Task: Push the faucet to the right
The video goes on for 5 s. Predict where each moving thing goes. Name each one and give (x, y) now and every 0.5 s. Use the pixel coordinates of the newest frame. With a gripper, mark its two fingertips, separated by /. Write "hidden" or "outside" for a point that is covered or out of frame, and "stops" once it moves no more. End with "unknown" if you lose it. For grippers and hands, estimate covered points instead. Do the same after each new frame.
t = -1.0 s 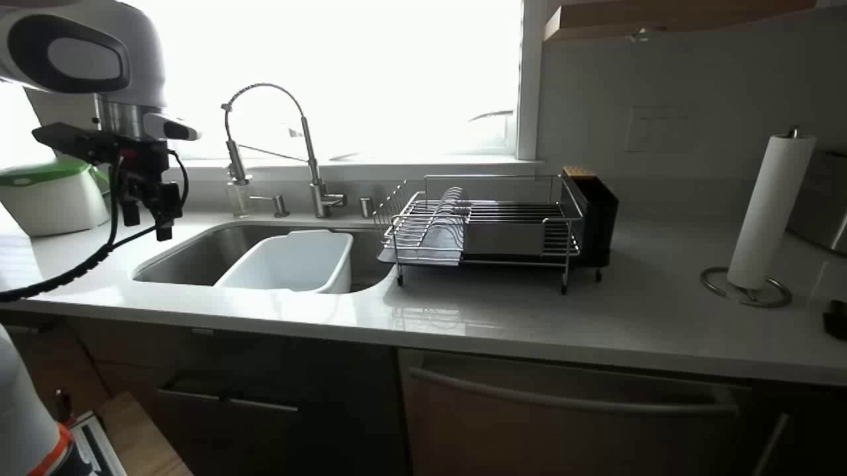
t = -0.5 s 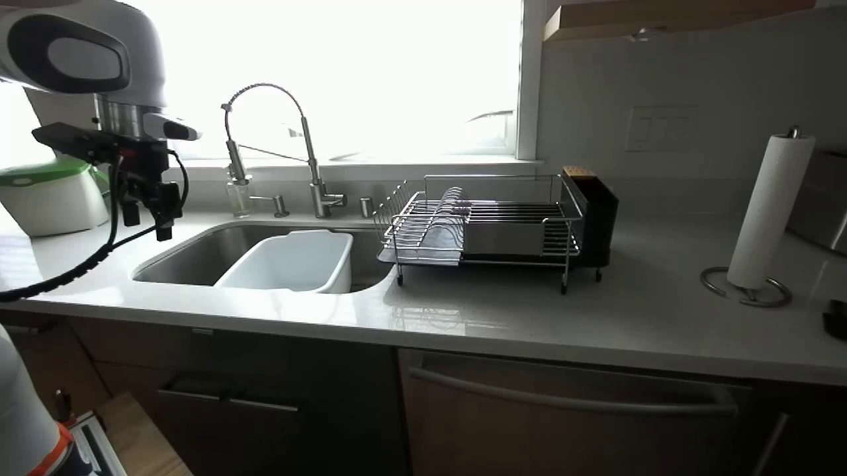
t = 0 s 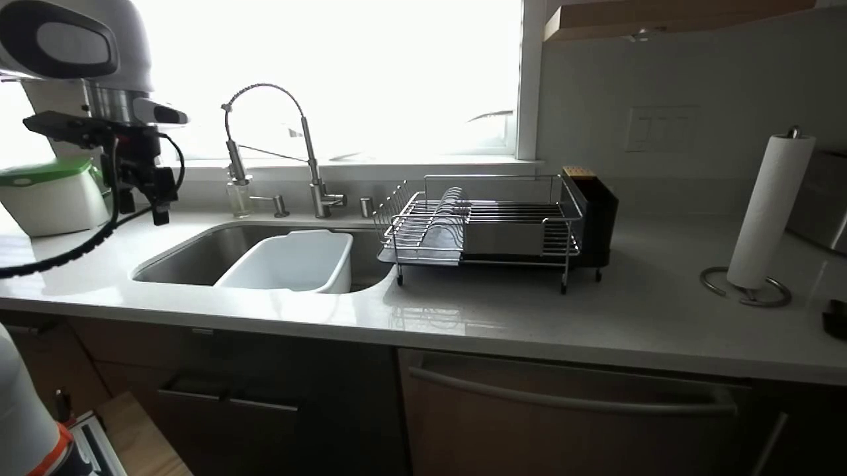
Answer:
chrome spring-neck faucet: (282, 153) (282, 153) (282, 153) (282, 153) (282, 153) (282, 153) (282, 153) (283, 154) (286, 154) (290, 155) (301, 154)
gripper: (164, 225)/(132, 215) (125, 161)/(102, 158) (172, 133)/(149, 130) (176, 131)/(154, 128) (199, 141)/(188, 139) (223, 152)/(217, 149) (237, 151)/(234, 149) (235, 145)/(237, 148) (245, 152)/(244, 154) (263, 162)/(257, 161) (302, 168)/(294, 164)

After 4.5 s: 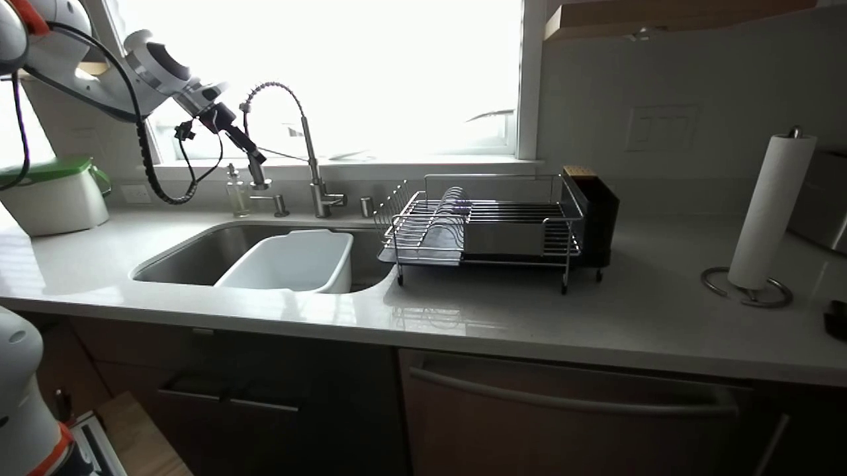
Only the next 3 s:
chrome spring-neck faucet: (290, 155) (302, 153) (313, 152) stops
gripper: (265, 162)/(259, 161) (304, 168)/(296, 164) (332, 176)/(328, 168) (326, 192)/(326, 183) (284, 179)/(277, 172) (236, 163)/(221, 158) (228, 145)/(201, 148)

